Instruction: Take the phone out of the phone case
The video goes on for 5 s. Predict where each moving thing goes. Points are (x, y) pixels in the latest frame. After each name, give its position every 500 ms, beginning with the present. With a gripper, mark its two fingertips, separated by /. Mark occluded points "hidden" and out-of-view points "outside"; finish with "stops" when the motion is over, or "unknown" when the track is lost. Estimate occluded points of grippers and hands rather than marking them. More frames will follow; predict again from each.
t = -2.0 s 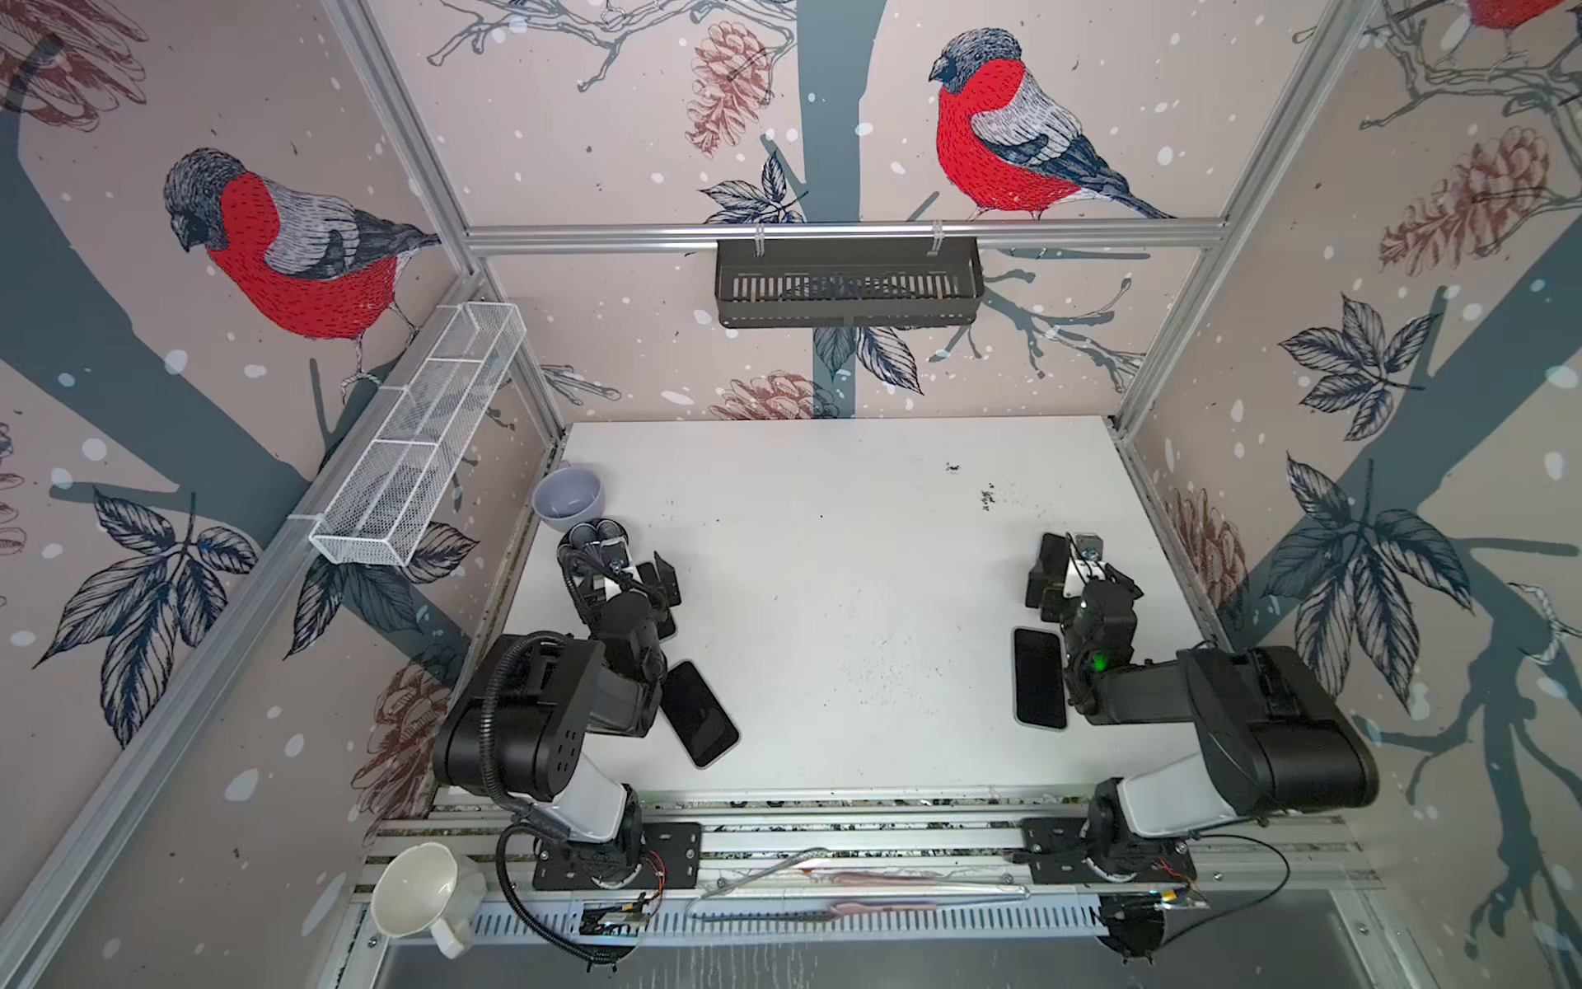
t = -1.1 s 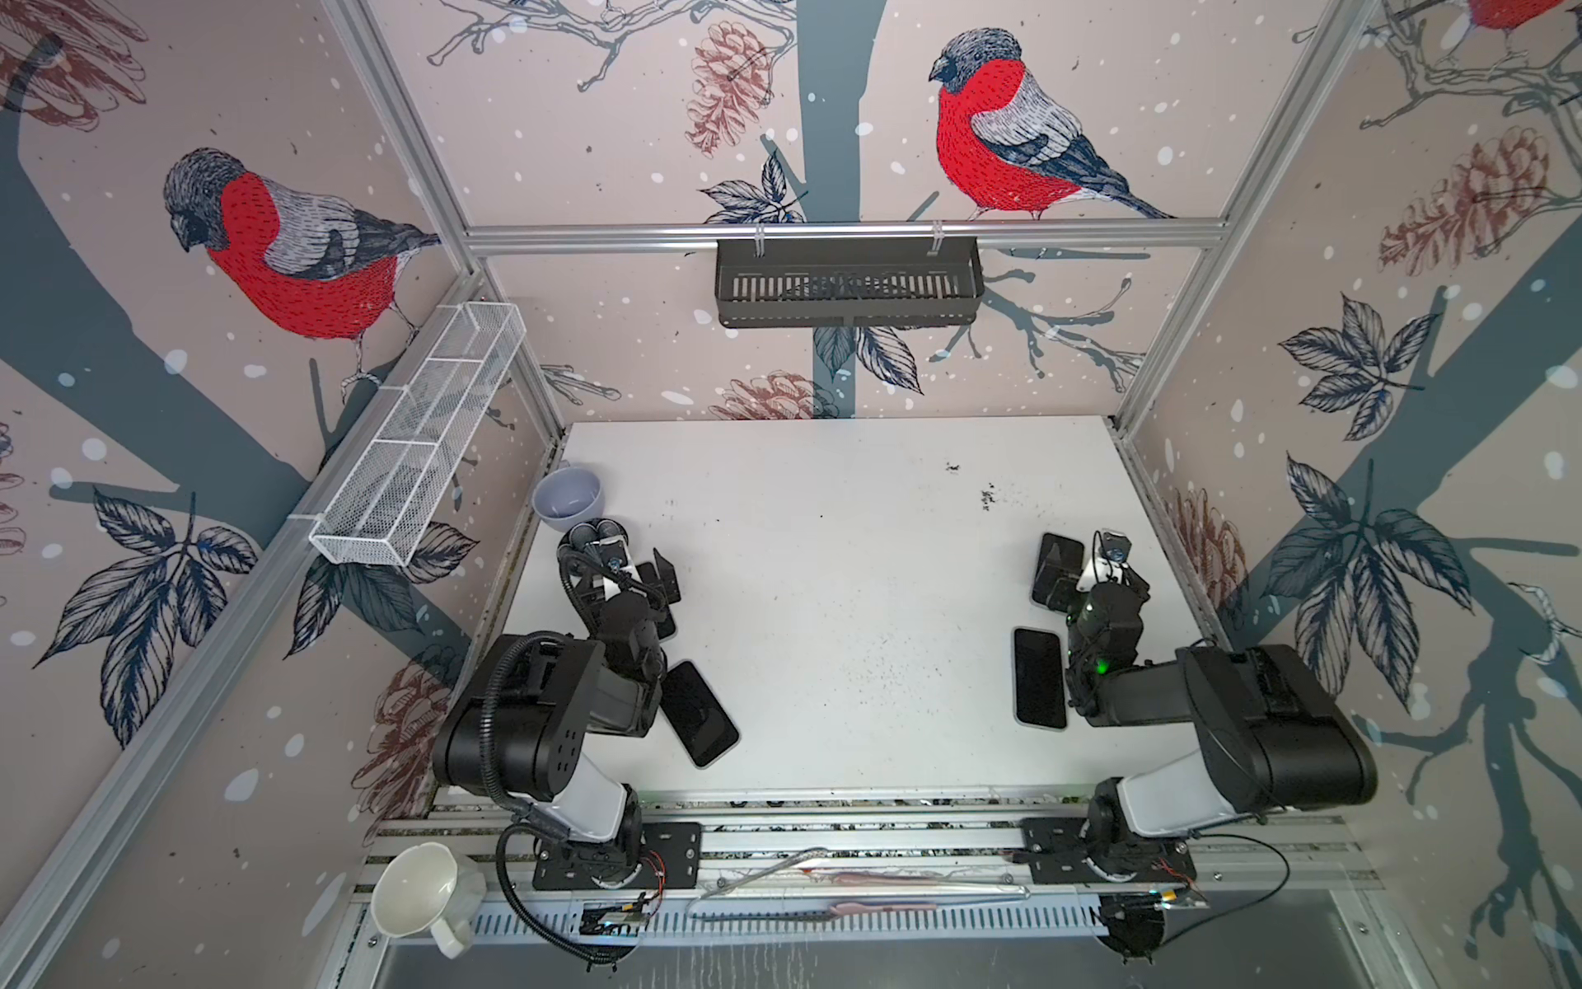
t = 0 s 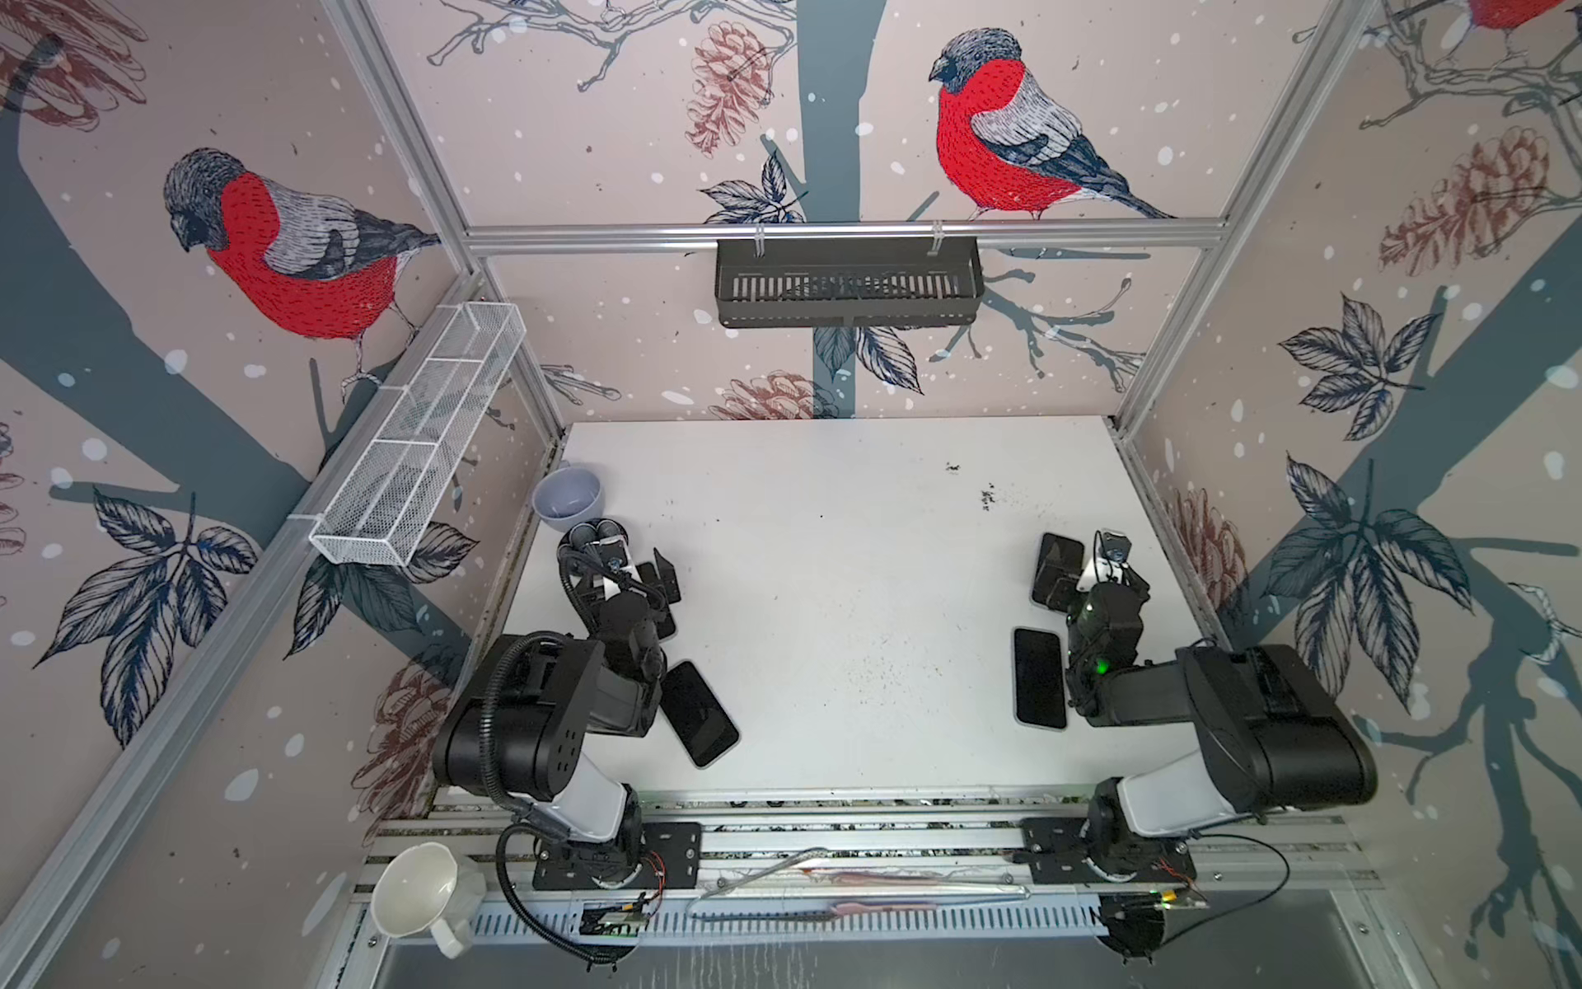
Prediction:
black smartphone: (1038, 677) (1038, 677) (1038, 677) (1038, 677) (1037, 677) (1035, 676) (1032, 675) (1025, 673) (1019, 671) (1016, 670) (982, 644)
light blue phone case: (1038, 677) (1038, 677) (1038, 677) (1038, 677) (1037, 677) (1035, 676) (1032, 675) (1025, 673) (1019, 671) (1016, 670) (982, 644)
robot's left gripper: (591, 569)/(653, 553) (610, 538)/(680, 526) (651, 520)/(715, 508) (695, 595)/(754, 589) (742, 616)/(804, 619) (746, 618)/(808, 620) (744, 621)/(806, 622) (745, 621)/(806, 622) (740, 619)/(801, 622) (743, 622)/(804, 625) (781, 617)/(838, 621)
robot's right gripper: (1055, 548)/(1119, 564) (1040, 503)/(1108, 521) (1050, 535)/(1116, 562) (1005, 627)/(1068, 654) (1017, 659)/(1077, 696) (1022, 674)/(1077, 715) (998, 669)/(1054, 701) (989, 674)/(1050, 699) (992, 678)/(1048, 697) (995, 682)/(1043, 698) (962, 663)/(1008, 673)

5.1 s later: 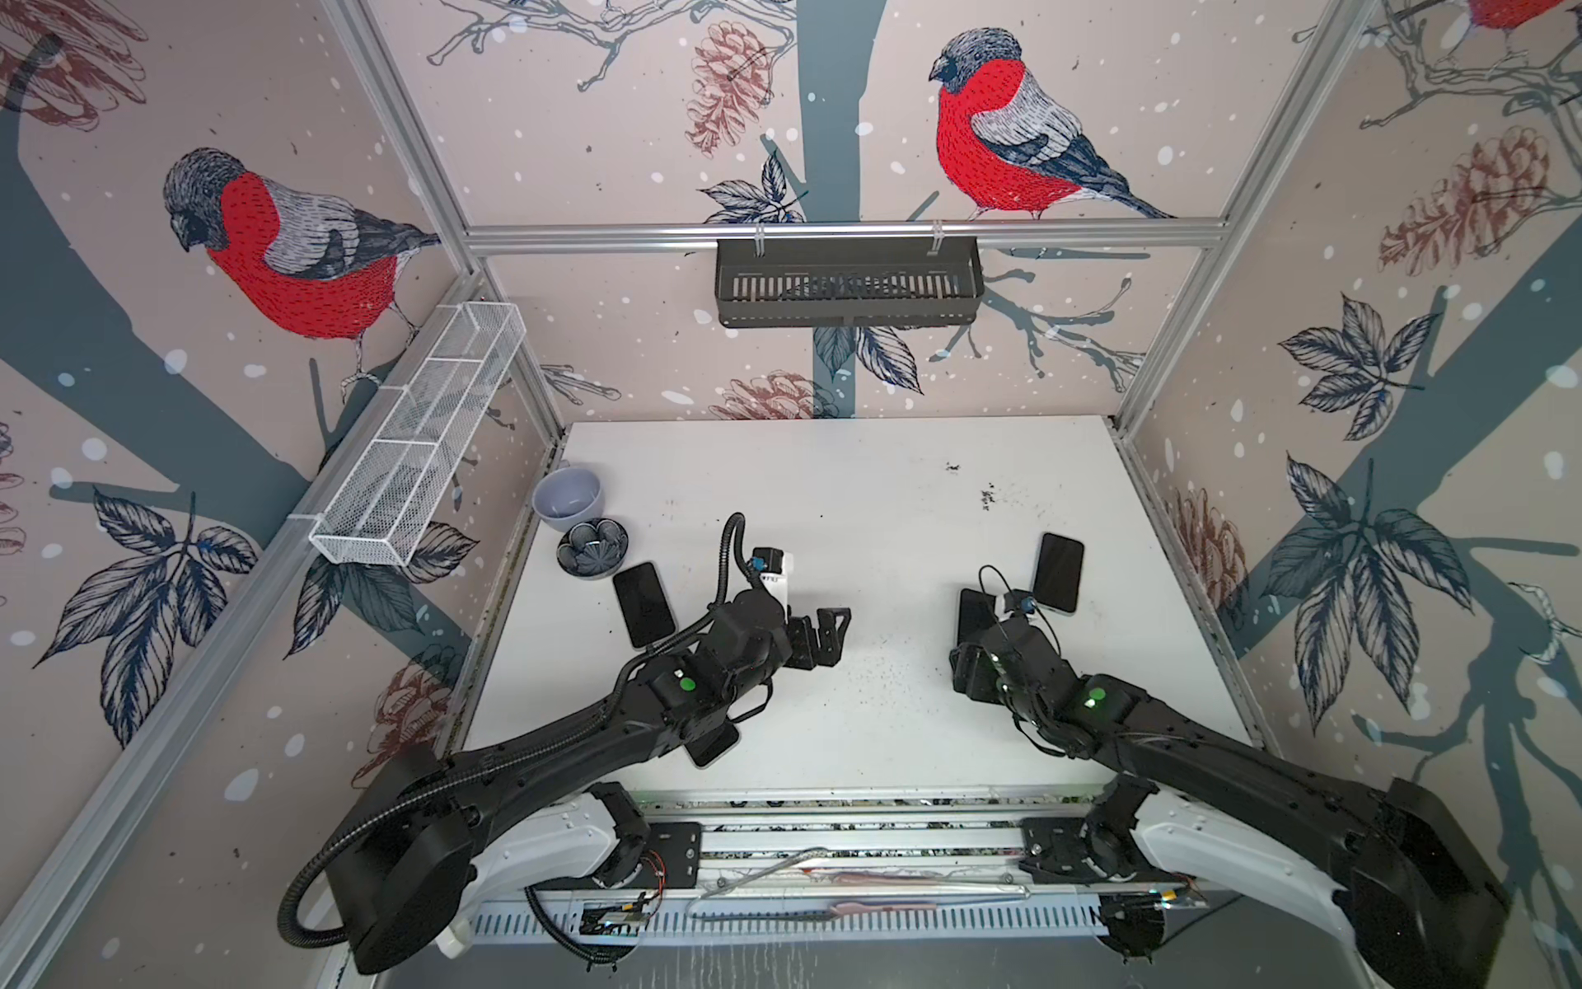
black smartphone: (974, 638) (944, 619) (926, 618) (920, 621) (894, 592) (868, 564) (847, 537) (839, 532) (828, 534) (838, 537) (843, 539)
light blue phone case: (974, 638) (944, 619) (926, 618) (920, 621) (894, 592) (868, 564) (847, 537) (839, 532) (828, 534) (838, 537) (843, 539)
robot's left gripper: (791, 609)/(848, 613) (843, 587)/(891, 589) (870, 587)/(908, 589) (890, 585)/(914, 587) (904, 589)/(910, 590) (845, 529)/(851, 529) (813, 501)/(817, 502) (792, 508)/(794, 508) (783, 511)/(784, 510) (791, 514)/(792, 514) (797, 515)/(797, 515)
robot's right gripper: (953, 656)/(998, 663) (919, 644)/(964, 640) (901, 652)/(947, 640) (897, 656)/(943, 643) (897, 659)/(942, 646) (900, 648)/(957, 628) (963, 651)/(998, 616) (885, 639)/(902, 607) (869, 637)/(876, 603) (867, 615)/(866, 597) (867, 609)/(866, 601)

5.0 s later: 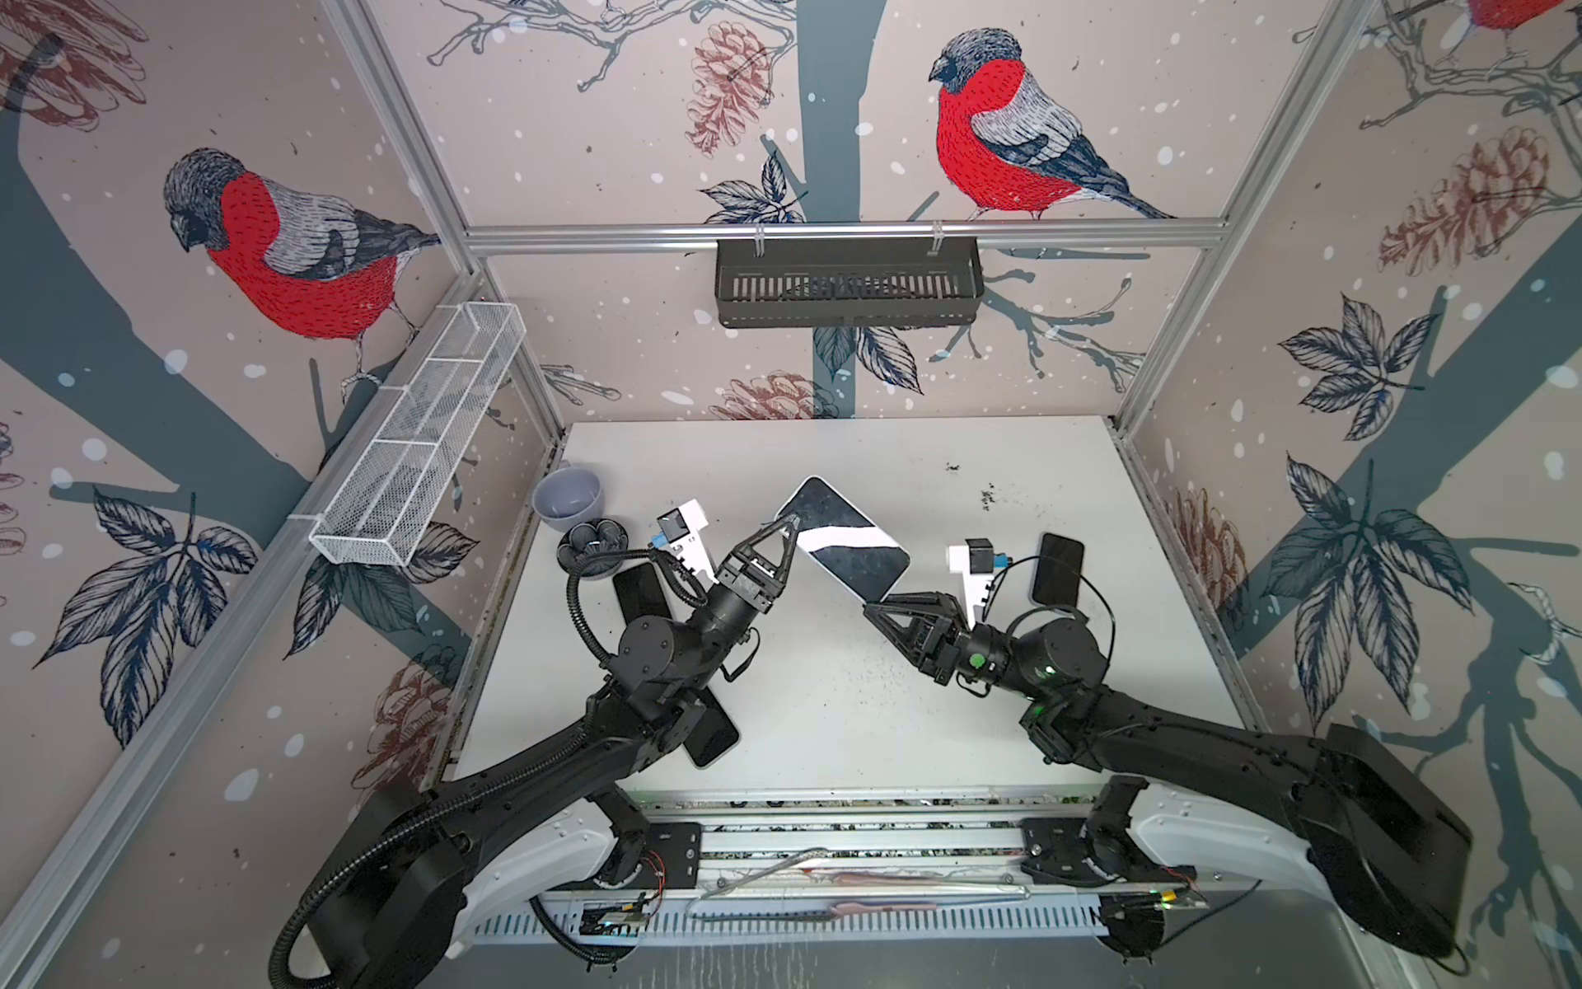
black smartphone: (843, 539) (849, 539) (855, 539) (850, 542) (844, 546) (838, 569) (848, 587) (855, 591) stops
light blue phone case: (843, 539) (849, 539) (855, 539) (850, 542) (844, 546) (838, 569) (848, 587) (855, 591) stops
robot's left gripper: (797, 515)/(797, 515) (811, 509)/(812, 509) (819, 504)/(820, 503) (823, 508)/(825, 508) (822, 492)/(827, 493) (836, 526)/(840, 532) (846, 547)/(850, 555) (851, 551)/(854, 559) (853, 554)/(856, 562) (858, 563)/(860, 572) (868, 562)/(869, 571)
robot's right gripper: (867, 609)/(866, 601) (875, 604)/(875, 601) (861, 609)/(863, 603) (876, 624)/(918, 578) (889, 626)/(936, 574) (871, 634)/(905, 571) (877, 650)/(888, 596) (867, 657)/(871, 615) (865, 653)/(867, 619) (866, 646)/(866, 637) (861, 655)/(861, 646)

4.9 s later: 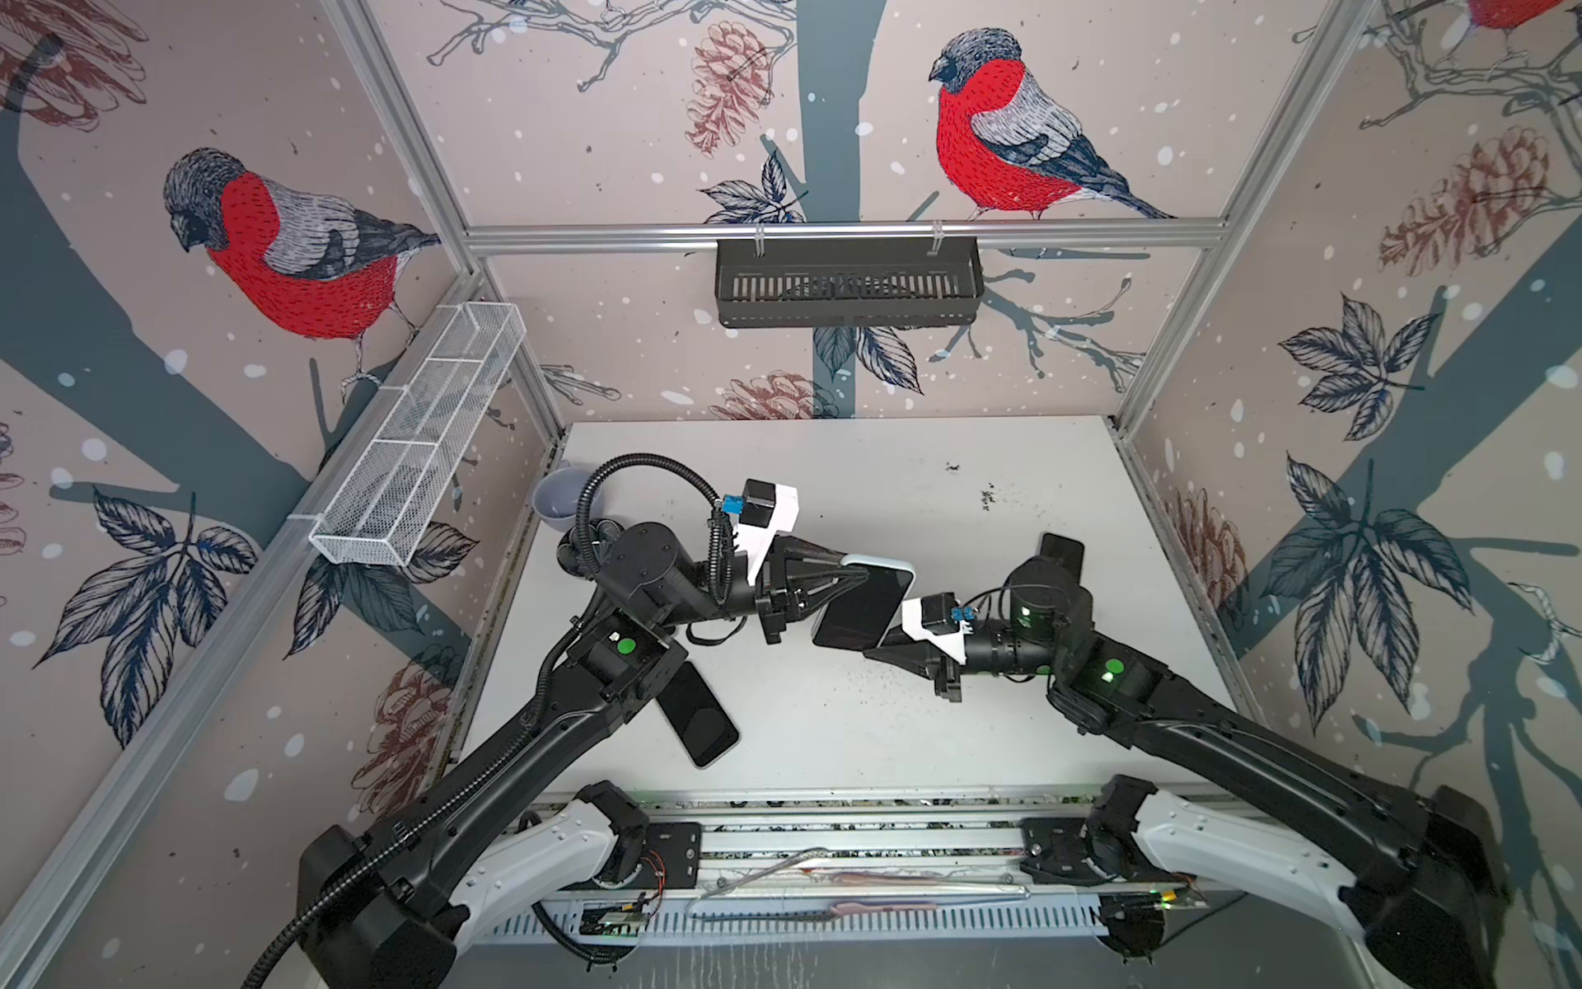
black smartphone: (863, 603) (860, 593) (847, 572) (826, 559) (828, 556) (835, 559) (835, 559) (841, 571) (841, 581) (849, 607) (872, 630)
light blue phone case: (863, 603) (860, 593) (847, 572) (826, 559) (828, 556) (835, 559) (835, 559) (841, 571) (841, 581) (849, 608) (872, 632)
robot's left gripper: (864, 562)/(866, 571) (875, 541)/(878, 547) (838, 507)/(841, 508) (797, 506)/(798, 505) (796, 505)/(795, 503) (802, 509)/(802, 508) (803, 510)/(803, 509) (812, 520)/(812, 519) (814, 532)/(814, 531) (800, 565)/(813, 551) (807, 581)/(838, 571)
robot's right gripper: (864, 654)/(864, 644) (854, 630)/(855, 622) (879, 629)/(921, 565) (908, 607)/(934, 582) (878, 636)/(882, 619) (870, 632)/(872, 618) (870, 624)/(872, 612) (871, 614)/(873, 608) (869, 619)/(869, 618) (875, 639)/(876, 639) (897, 652)/(899, 653)

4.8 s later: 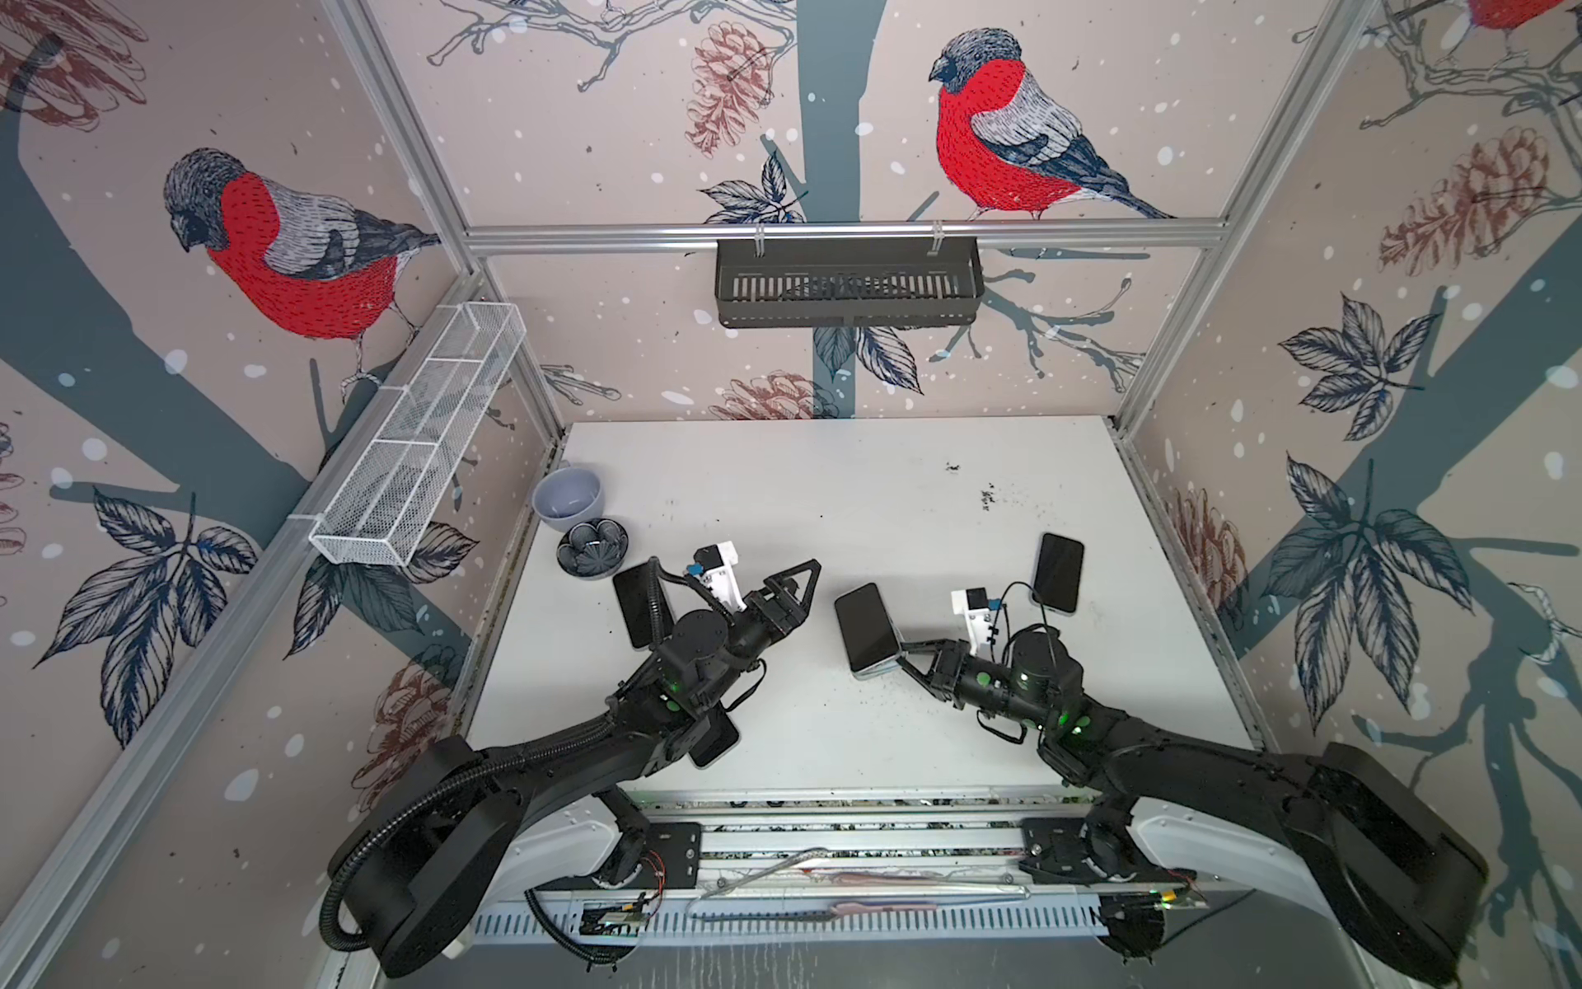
black smartphone: (865, 628) (883, 634) (894, 635) (903, 635) (906, 642) (906, 649) (897, 642) (875, 638) (860, 650) stops
light blue phone case: (865, 630) (883, 634) (894, 635) (903, 635) (910, 642) (915, 649) (919, 646) (928, 646) (931, 646) (925, 646) (917, 649)
robot's left gripper: (795, 580)/(818, 564) (834, 599)/(887, 613) (876, 637)/(927, 678) (884, 644)/(925, 678) (892, 649)/(914, 669) (906, 665)/(910, 670) (896, 656)/(901, 661) (874, 651)/(878, 655) (863, 669)/(866, 674) (859, 677)/(862, 681) (853, 679)/(872, 710)
robot's right gripper: (891, 650)/(891, 651) (908, 658)/(910, 660) (916, 662)/(917, 664) (925, 664)/(927, 665) (927, 669)/(929, 671) (928, 671)/(929, 673) (936, 677)/(938, 679) (950, 683)/(952, 686) (954, 679)/(956, 682) (947, 675)/(949, 678) (939, 676)/(940, 678)

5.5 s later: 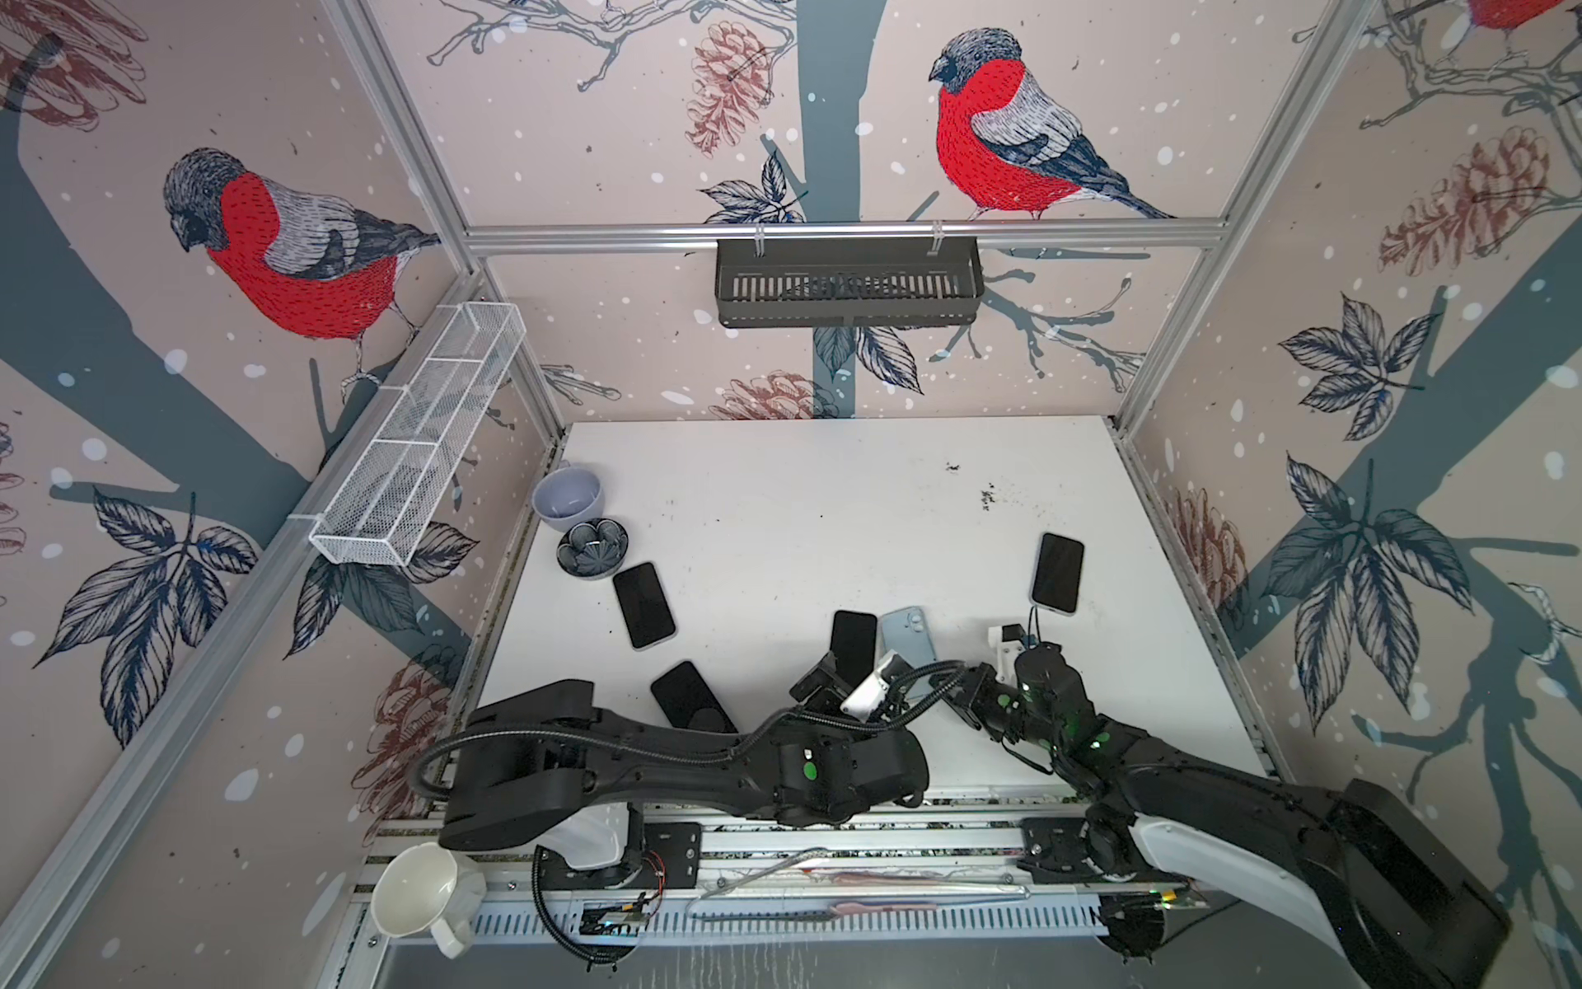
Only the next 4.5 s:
robot's left gripper: (830, 656)/(884, 700) (791, 651)/(860, 688) (769, 657)/(840, 687) (747, 670)/(817, 693) (746, 676)/(816, 699) (748, 682)/(817, 705) (749, 688)/(818, 708) (722, 704)/(792, 707) (676, 736)/(734, 704) (656, 745)/(713, 700)
robot's right gripper: (932, 681)/(934, 684) (903, 666)/(926, 687) (915, 673)/(951, 691) (923, 653)/(944, 657) (926, 656)/(939, 657) (915, 658)/(926, 659) (902, 655)/(913, 655) (870, 652)/(914, 648) (879, 651)/(933, 637) (872, 671)/(925, 655)

